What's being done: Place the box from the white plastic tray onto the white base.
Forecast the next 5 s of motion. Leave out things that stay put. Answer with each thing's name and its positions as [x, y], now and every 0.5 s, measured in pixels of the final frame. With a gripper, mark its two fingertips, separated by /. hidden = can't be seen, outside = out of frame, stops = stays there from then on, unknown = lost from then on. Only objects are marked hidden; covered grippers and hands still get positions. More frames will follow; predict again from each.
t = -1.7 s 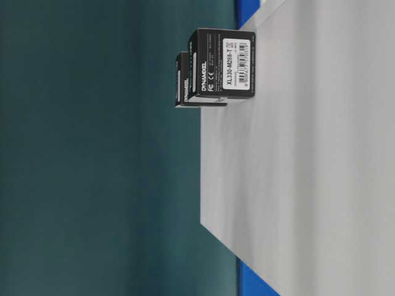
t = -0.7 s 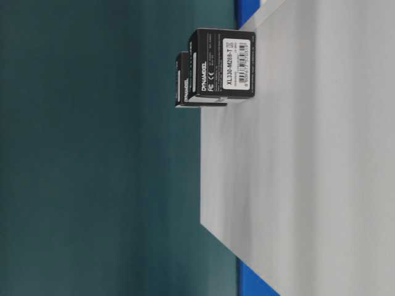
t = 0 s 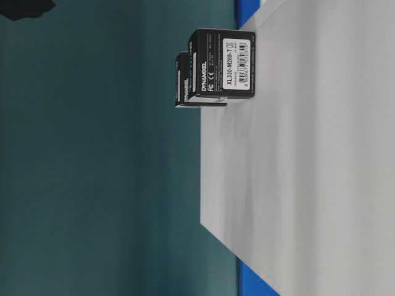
black Dynamixel box: hidden hidden hidden hidden hidden hidden hidden [199, 30] [243, 38] [256, 35] [256, 34]
black robot gripper: outside outside outside outside outside outside outside [207, 13]/[186, 42] [253, 27]/[226, 53] [268, 23]/[238, 50] [276, 18]/[229, 50]

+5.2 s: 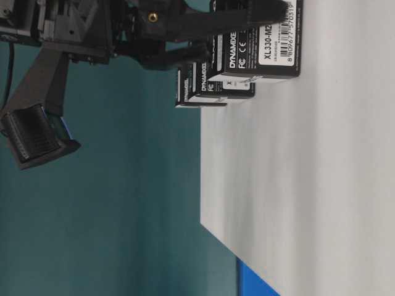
black robot gripper: [288, 11]/[211, 51] [210, 26]/[154, 58] [25, 22]/[0, 52] outside outside outside outside outside outside outside outside

